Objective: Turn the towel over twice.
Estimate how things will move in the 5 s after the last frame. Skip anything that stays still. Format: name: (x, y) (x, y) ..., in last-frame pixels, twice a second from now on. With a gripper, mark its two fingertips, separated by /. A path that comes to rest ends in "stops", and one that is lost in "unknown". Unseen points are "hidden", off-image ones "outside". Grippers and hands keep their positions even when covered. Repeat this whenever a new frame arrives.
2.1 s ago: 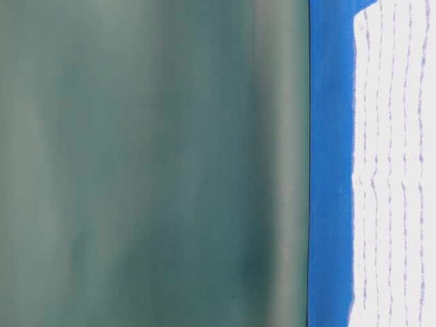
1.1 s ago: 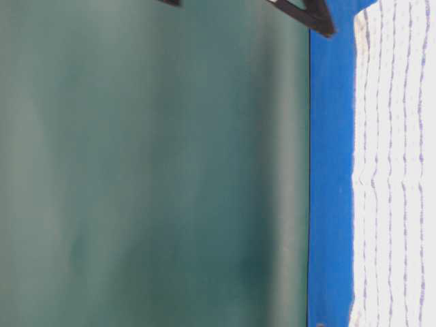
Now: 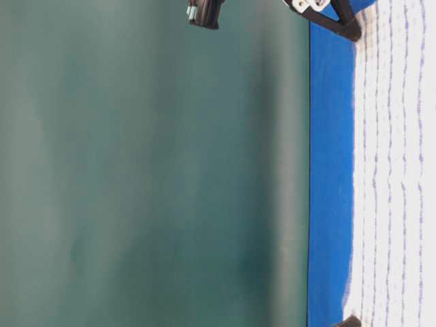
white towel with blue stripes: (403, 170) (356, 171) (282, 169) (246, 171) (295, 170) (343, 168) (386, 167) (402, 168) stops
left gripper: (355, 317)/(360, 322) (261, 296)/(266, 299) (165, 283)/(172, 286) (124, 289)/(131, 292) outside outside outside outside outside outside outside
right gripper: (356, 41)/(360, 35) (268, 45)/(273, 41) (179, 49)/(184, 44) (133, 44)/(138, 40) outside outside outside outside outside outside outside

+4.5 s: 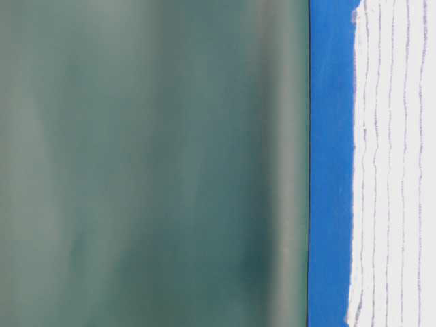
white towel with blue stripes: (402, 168) (402, 168) (402, 168) (402, 168) (402, 168) (402, 169) (392, 169) (333, 169) (263, 169) (230, 172) (265, 165)
left gripper: outside outside outside outside (344, 305)/(352, 311) (355, 295)/(361, 301) (338, 302)/(344, 307) (232, 291)/(238, 295) (168, 286)/(174, 289) (136, 293)/(143, 297) (202, 312)/(209, 317)
right gripper: outside outside outside (306, 13)/(313, 7) (353, 24)/(359, 17) (359, 33)/(364, 27) (343, 30)/(348, 24) (247, 36)/(251, 31) (170, 42)/(175, 37) (134, 38)/(139, 34) (172, 12)/(178, 8)

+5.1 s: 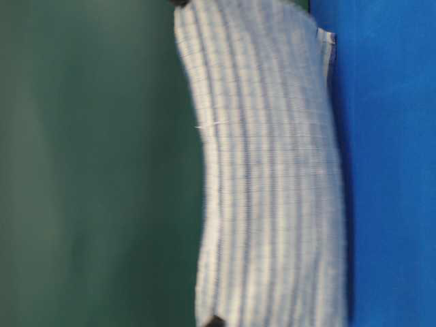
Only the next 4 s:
white towel with blue stripes: (272, 163) (362, 163) (377, 165) (392, 167) (398, 168) stops

